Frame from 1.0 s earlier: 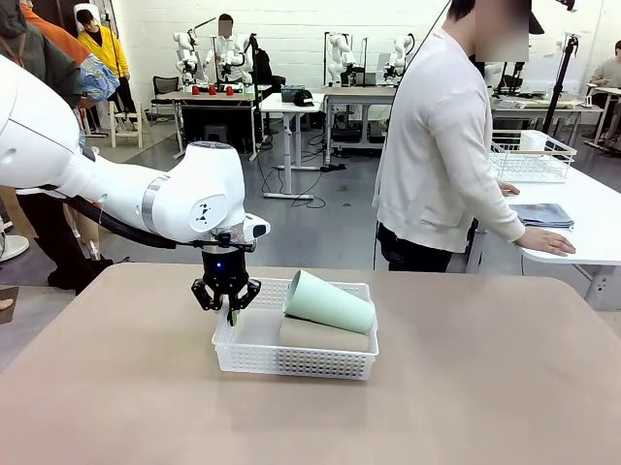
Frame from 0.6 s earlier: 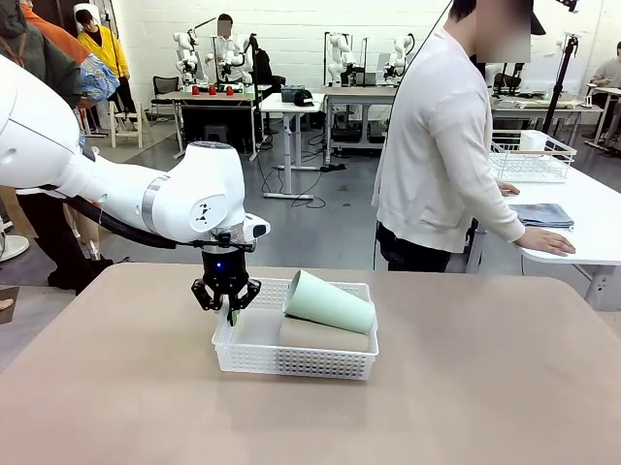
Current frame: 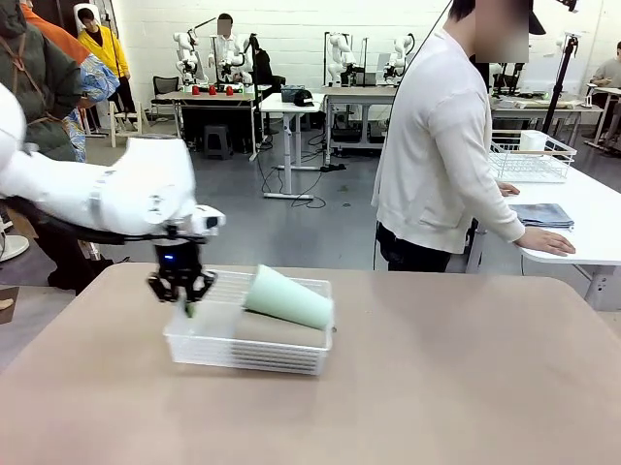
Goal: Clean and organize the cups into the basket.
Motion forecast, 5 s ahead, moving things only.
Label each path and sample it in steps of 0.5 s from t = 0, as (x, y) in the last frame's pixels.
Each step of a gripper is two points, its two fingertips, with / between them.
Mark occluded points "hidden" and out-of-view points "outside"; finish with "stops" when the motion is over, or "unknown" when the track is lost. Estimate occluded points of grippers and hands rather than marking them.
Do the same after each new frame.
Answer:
white plastic basket: (250, 323) (160, 317) (117, 317) (124, 315) stops
mint green cup: (286, 298) (200, 294) (155, 290) (159, 289) stops
beige cup: (278, 337) (188, 332) (145, 328) stops
robot's left gripper: (192, 315)/(189, 315) (97, 310)/(94, 309) (60, 314)/(56, 314) (80, 308)/(60, 307) (89, 303)/(61, 301) (90, 295)/(48, 291) (82, 254)/(34, 256) (79, 248)/(29, 251) (79, 249)/(28, 252) (72, 243)/(26, 255) outside

